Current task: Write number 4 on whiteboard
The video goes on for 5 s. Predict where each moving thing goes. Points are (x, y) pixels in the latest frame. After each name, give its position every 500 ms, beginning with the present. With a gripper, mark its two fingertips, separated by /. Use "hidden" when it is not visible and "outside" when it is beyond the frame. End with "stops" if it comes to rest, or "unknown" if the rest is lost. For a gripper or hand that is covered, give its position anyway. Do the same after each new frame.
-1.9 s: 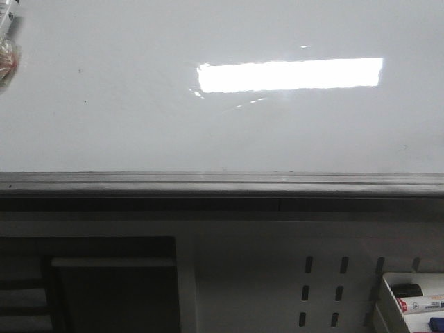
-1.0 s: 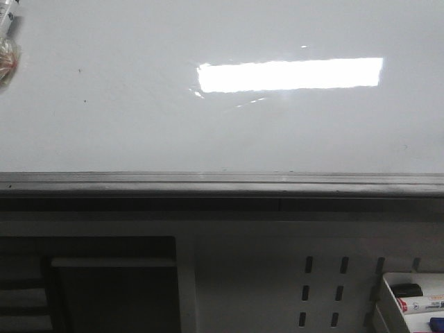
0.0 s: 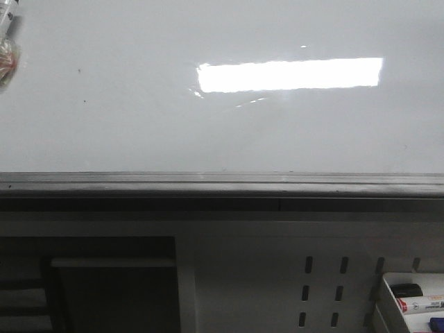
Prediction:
whiteboard marker wrapped in tape: (5, 42) (5, 42) (5, 42) (5, 42) (4, 42) (11, 42) (15, 24) (104, 17) (159, 24) (193, 28) (193, 26)
robot's left gripper: outside outside outside outside outside outside/(2, 69) (1, 44)/(10, 46) (91, 26)/(92, 29) (167, 44)/(167, 48) (170, 41)/(170, 45) (173, 37)/(173, 42)
robot's right gripper: outside outside outside outside outside outside outside outside outside (254, 2)/outside (246, 7)/(245, 5)

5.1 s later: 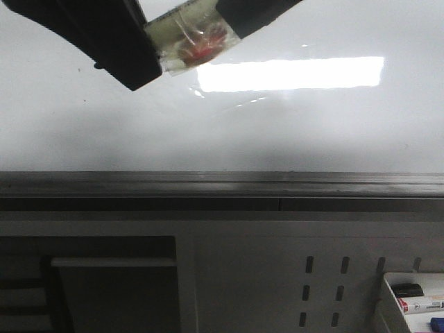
whiteboard marker wrapped in tape: (192, 26) (253, 7) (343, 36) (292, 25) (258, 52) (286, 76) (279, 65) (256, 25) (247, 12) (244, 13) (243, 14)
robot's left gripper: (172, 37)/(173, 42) outside outside outside outside outside outside outside outside/(176, 2) (232, 18)/(242, 31) (238, 23)/(240, 27)
robot's right gripper: (246, 7)/(245, 5) outside (392, 16)/(397, 15) outside (286, 20)/(295, 21) (284, 73)/(293, 74) (306, 18)/(314, 20) (292, 18)/(298, 19) outside stops

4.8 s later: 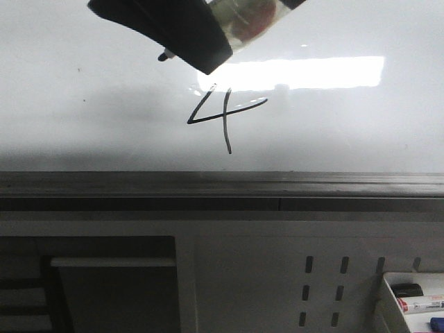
robot's left gripper: (237, 20)/(241, 25) (239, 25)/(242, 28) (134, 9)/(138, 11) outside outside outside outside outside stops

